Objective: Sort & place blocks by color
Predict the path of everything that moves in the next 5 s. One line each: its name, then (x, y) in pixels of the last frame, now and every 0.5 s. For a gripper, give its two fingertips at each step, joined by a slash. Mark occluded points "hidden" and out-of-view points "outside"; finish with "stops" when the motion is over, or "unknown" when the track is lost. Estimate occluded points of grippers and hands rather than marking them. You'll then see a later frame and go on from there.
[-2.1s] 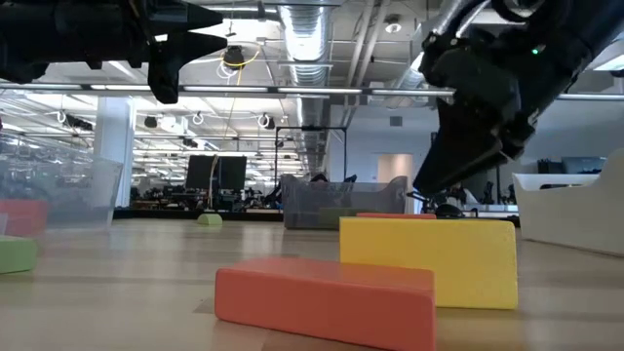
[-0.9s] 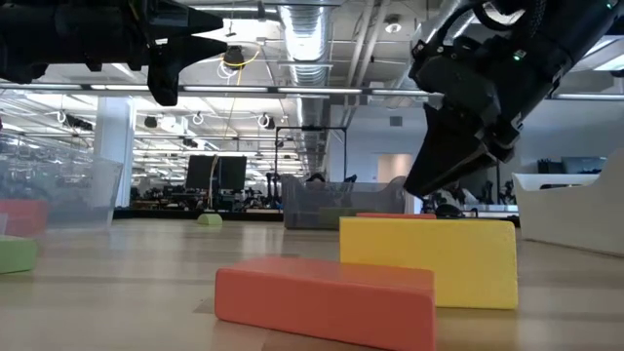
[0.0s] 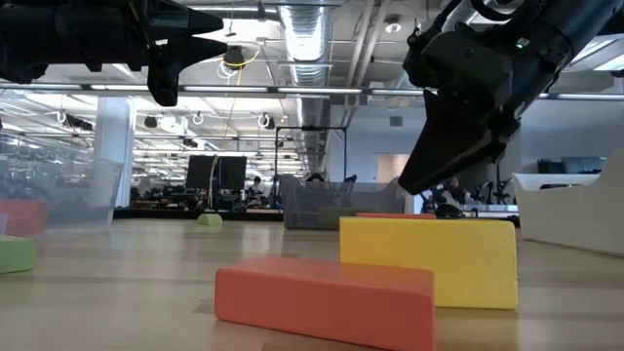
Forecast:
small green block: hidden hidden hidden hidden hidden hidden hidden (392, 78) (384, 114) (372, 163) (366, 197)
robot's right gripper: (398, 187)/(407, 193) (549, 53)/(533, 89) outside outside outside outside outside/(567, 20) (393, 30)/(394, 51) (363, 121)/(371, 128) (355, 166)/(365, 172) (350, 165)/(364, 173)

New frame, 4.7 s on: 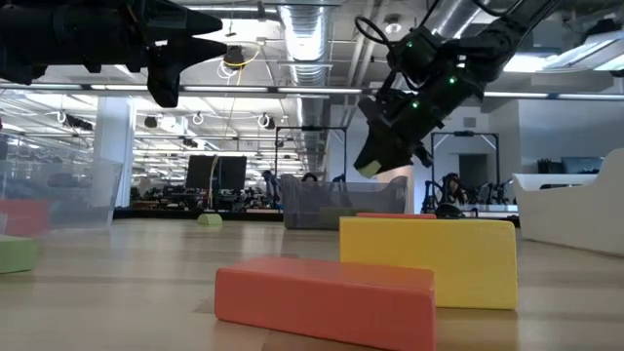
small green block: (371, 168) (363, 216) (363, 216) (363, 216) (363, 216) (363, 216) (363, 216) (363, 216) (363, 216) hidden (363, 216)
red arch block: (396, 230) (396, 230) (396, 230) (396, 230) (396, 230) (396, 230) (396, 230) (396, 230) (396, 230) (394, 220) (383, 168)
robot's left gripper: (226, 45)/(222, 26) (226, 45)/(222, 26) (225, 46)/(221, 26) (225, 40)/(219, 20) (237, 25)/(232, 3) (259, 35)/(256, 12) (304, 60)/(306, 26) (385, 118)/(397, 96) (380, 203)/(390, 204) (374, 233)/(381, 240) (360, 168)/(362, 167)
robot's right gripper: (352, 167)/(364, 174) (349, 159)/(365, 170) (356, 43)/(363, 65) outside outside outside outside outside outside outside outside

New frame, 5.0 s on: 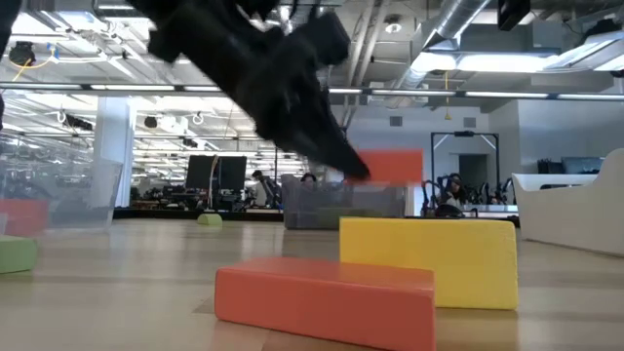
red arch block: (383, 168) (238, 52) (95, 92) (35, 123) (29, 170) (18, 215) stops
robot's left gripper: (360, 168)/(362, 167) (222, 66)/(220, 59) (81, 105)/(78, 94) (12, 132)/(8, 122) outside (9, 168)/(1, 155) outside outside outside outside outside
robot's right gripper: outside outside outside outside outside outside (425, 25)/(421, 47) (408, 122)/(407, 129) (394, 207)/(389, 205) (419, 268)/(411, 256) (415, 130)/(413, 133)

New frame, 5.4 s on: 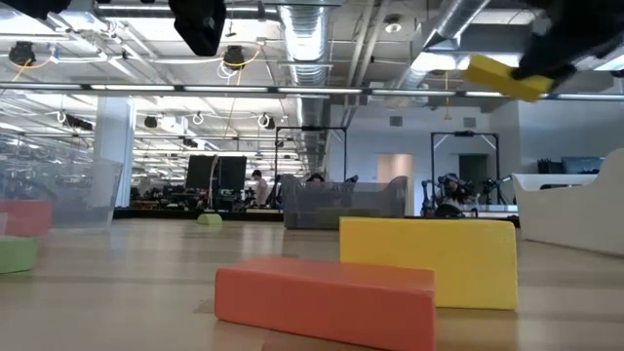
flat yellow block: (507, 78) (583, 139) hidden hidden hidden hidden hidden hidden hidden hidden hidden
flat green block: (10, 254) (10, 254) (10, 254) (10, 254) (10, 254) (10, 254) (10, 254) (10, 254) (10, 254) (27, 253) (144, 205)
robot's left gripper: outside outside outside outside (267, 25)/outside (227, 87)/(215, 55) (131, 118)/(103, 93) (63, 159)/outside (50, 239)/outside (79, 253)/outside (198, 184)/(184, 183)
robot's right gripper: (512, 76)/(502, 89) outside/(613, 150) outside (532, 6)/(513, 39) outside/(450, 39) outside/(425, 47) outside/(425, 42) outside/(429, 47) outside/(429, 48) (463, 5)/(430, 53) outside/(421, 27)

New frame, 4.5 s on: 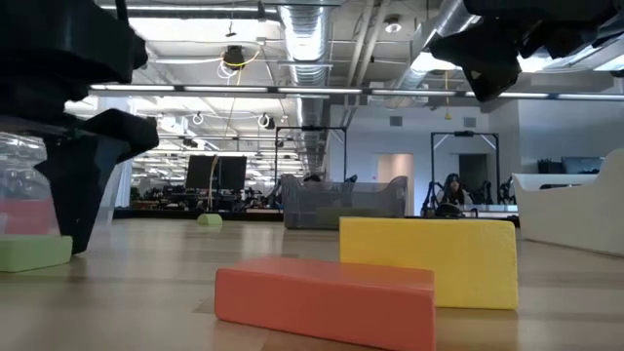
flat green block: (27, 253) (144, 205) (261, 158) (330, 157) (328, 188) (328, 214) stops
yellow arch block: (428, 261) (428, 261) (428, 261) (428, 261) (428, 261) (428, 261) (428, 261) (428, 261) (412, 259) (380, 252) (380, 252)
robot's left gripper: (79, 253)/outside (198, 184)/(184, 183) (342, 83)/(344, 80) (331, 160)/(336, 158) (326, 169)/(341, 162) (343, 87)/(354, 74) (305, 4)/outside (260, 15)/(260, 5) (216, 33)/(214, 21) stops
robot's right gripper: (463, 5)/(430, 53) outside/(421, 27) outside outside outside/(438, 6) (473, 58)/(447, 89) (484, 138)/(441, 160) (461, 162)/(398, 180) (531, 204)/(441, 222) (452, 280)/(415, 270) (436, 277)/(425, 272)

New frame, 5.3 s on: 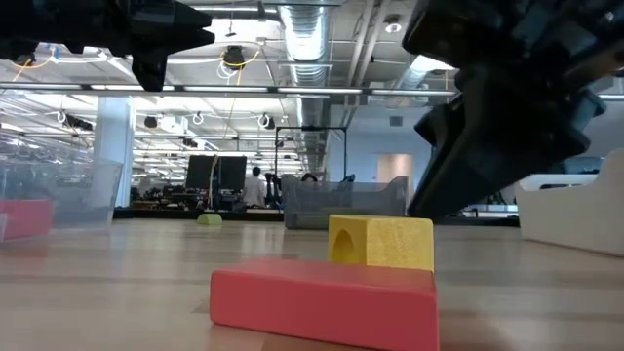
yellow arch block: (380, 252) (380, 252) (380, 252) (380, 252) (378, 250) (372, 248) (366, 245) (364, 244) (364, 244) (376, 243) (391, 241)
robot's left gripper: (213, 34)/(211, 22) (213, 35)/(211, 22) (214, 37)/(211, 25) (213, 43)/(211, 31) (213, 44)/(211, 32) (213, 46)/(211, 34) (213, 46)/(211, 34) (213, 46)/(211, 34) (214, 46)/(212, 35) (214, 51)/(214, 40) (217, 40)/(217, 29)
robot's right gripper: (427, 221)/(416, 221) (413, 203)/(389, 208) (419, 126)/(360, 171) (405, 113)/(349, 159) (400, 126)/(342, 168) (389, 214)/(339, 214) (367, 215)/(334, 212) (350, 186)/(328, 186) (310, 170)/(342, 193) (311, 164)/(381, 213) (314, 207)/(402, 255)

